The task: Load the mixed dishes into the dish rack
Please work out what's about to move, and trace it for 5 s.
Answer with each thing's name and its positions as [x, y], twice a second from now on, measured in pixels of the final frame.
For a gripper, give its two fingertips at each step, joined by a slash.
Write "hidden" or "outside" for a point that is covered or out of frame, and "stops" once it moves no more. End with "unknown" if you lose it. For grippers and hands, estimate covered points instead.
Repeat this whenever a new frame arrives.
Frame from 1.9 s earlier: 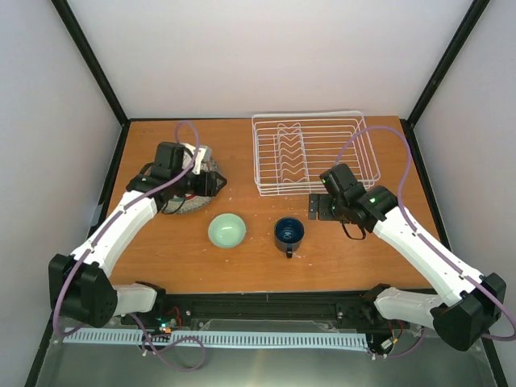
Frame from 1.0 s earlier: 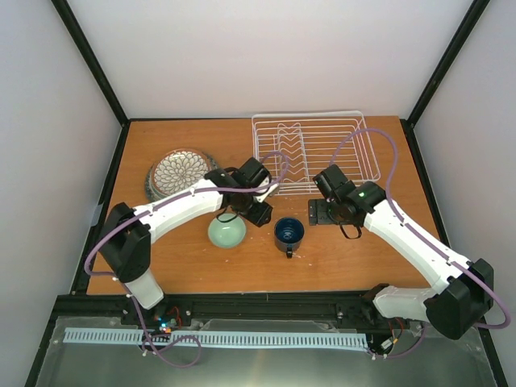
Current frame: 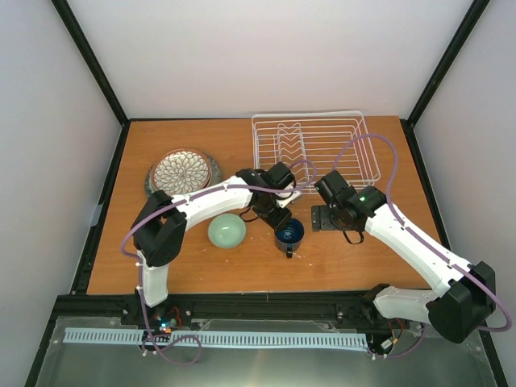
dark blue mug: [289, 234] [289, 241] [283, 236] [283, 194] [280, 163] [288, 165] [296, 168] [300, 162] [301, 160] [300, 159] [303, 151]
robot's left gripper: [278, 221]/[287, 228] [281, 230]/[282, 230] [275, 225]/[276, 226] [269, 177]/[270, 177] [261, 158]/[263, 159] [262, 146]/[263, 147] [276, 157]/[277, 158] [279, 151]/[280, 153] [280, 151]/[282, 152] [280, 143]/[285, 148] [268, 136]/[282, 145]
robot's right gripper: [318, 221]/[350, 220] [321, 221]/[354, 221] [326, 216]/[360, 217] [327, 188]/[352, 192] [312, 188]/[318, 196] [315, 181]/[308, 185] [315, 178]/[307, 182] [313, 178]/[306, 181] [308, 176]/[307, 177] [307, 177]/[306, 178] [311, 169]/[310, 170]

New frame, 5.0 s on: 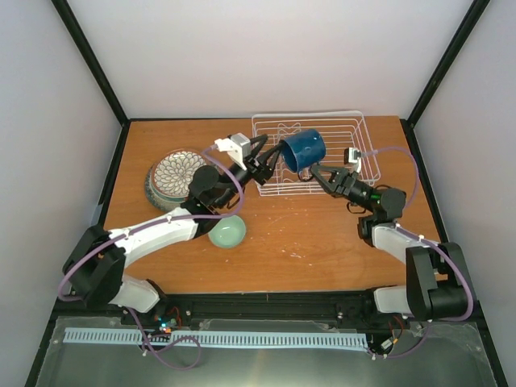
dark blue mug: [303, 151] [326, 122] [329, 142] [317, 132] [317, 130] [316, 137] stops
robot's left gripper: [266, 135]/[280, 144] [218, 125]/[238, 130] [204, 136]/[223, 139] [199, 140]/[218, 142] [196, 141]/[215, 143] [192, 143]/[211, 145] [191, 149]/[211, 151] [198, 159]/[219, 163] [199, 177]/[217, 179] [208, 203]/[223, 205] [213, 212]/[225, 214]
robot's right gripper: [312, 167]/[311, 168] [333, 136]/[336, 137] [335, 154]/[338, 154] [323, 139]/[327, 139] [322, 136]/[325, 136] [320, 145]/[324, 144] [322, 146]/[327, 145] [321, 154]/[333, 152] [336, 127]/[352, 126] [326, 139]/[343, 138] [325, 141]/[342, 140]

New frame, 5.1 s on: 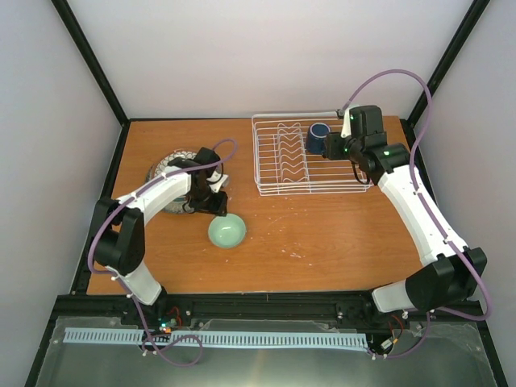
light green bowl: [227, 231] [229, 233] [233, 239] stops
robot's left gripper: [213, 212]/[225, 214] [221, 217]/[233, 220] [222, 218]/[233, 221] [222, 214]/[234, 218] [228, 215]/[239, 219] [229, 203]/[231, 205] [226, 215]/[230, 221] [225, 222]/[230, 228] [225, 226]/[230, 232] [226, 229]/[230, 235] [223, 219]/[228, 225]
robot's right gripper: [326, 141]/[343, 139] [325, 141]/[342, 139] [326, 142]/[343, 140] [326, 144]/[344, 142] [321, 145]/[338, 143] [314, 146]/[331, 143] stops

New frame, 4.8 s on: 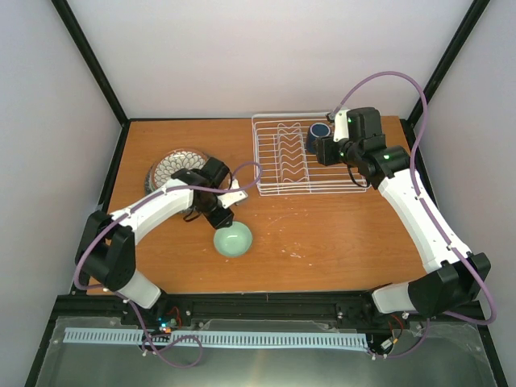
light green bowl: [233, 239] [233, 239] [234, 239] [238, 237] [242, 221] [256, 197] [270, 172] [279, 156] stops
robot's left gripper: [225, 219]/[231, 225] [222, 222]/[227, 228] [225, 227]/[229, 232] [230, 227]/[231, 228] [234, 206]/[235, 207] [260, 189]/[261, 191] [268, 173]/[267, 174] [280, 141]/[279, 142] [281, 149]/[280, 151] [280, 144]/[279, 145] [280, 143]/[279, 145]
robot's right gripper: [313, 146]/[329, 143] [313, 146]/[329, 143] [313, 146]/[330, 143] [314, 145]/[330, 143] [316, 144]/[333, 142] [328, 139]/[347, 138] [318, 155]/[327, 156] [313, 160]/[314, 159] [307, 163]/[307, 166] [303, 161]/[297, 165] [297, 161]/[290, 170]

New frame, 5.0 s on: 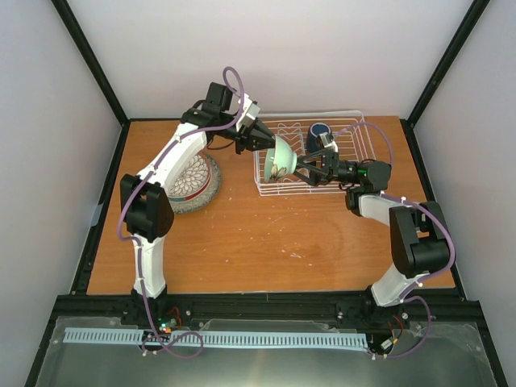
light green bowl: [279, 159] [278, 159] [278, 159] [279, 158] [283, 156] [298, 151] [302, 137] [316, 148] [325, 157] [329, 163] [334, 169]
robot's left gripper: [280, 143]/[279, 145] [280, 144]/[279, 146] [280, 144]/[279, 146] [280, 144]/[279, 146] [284, 146]/[282, 151] [273, 138]/[271, 142] [272, 124]/[271, 127] [243, 119]/[242, 122] [238, 132]/[239, 134] [227, 138]/[229, 141] [205, 133]/[211, 138]
robot's right gripper: [297, 161]/[290, 170] [295, 160]/[287, 167] [292, 162]/[287, 168] [292, 162]/[287, 168] [297, 157]/[292, 164] [313, 149]/[309, 156] [311, 135]/[312, 140] [322, 143]/[332, 147] [335, 146]/[351, 149] [331, 160]/[347, 160] [329, 166]/[344, 166]

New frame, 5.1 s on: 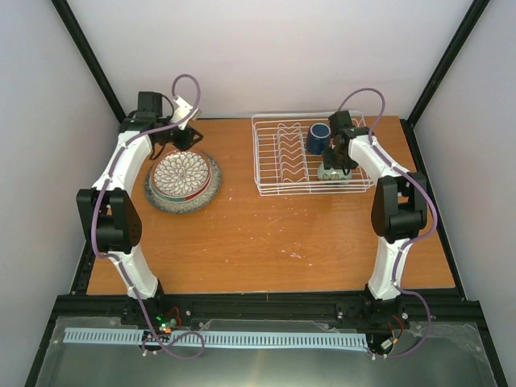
robot's left gripper: [194, 133]/[201, 137] [172, 141]/[182, 145] [168, 142]/[178, 146] [129, 98]/[155, 105] [93, 95]/[125, 93] [130, 153]/[144, 148] [136, 173]/[147, 168] [144, 181]/[152, 176] [150, 182]/[156, 178] [162, 183]/[165, 182] [164, 179]/[165, 179]
robot's right gripper: [328, 166]/[344, 165] [328, 165]/[343, 165] [329, 165]/[346, 165] [332, 168]/[351, 167] [334, 159]/[355, 159] [308, 147]/[330, 144] [301, 151]/[323, 147] stops

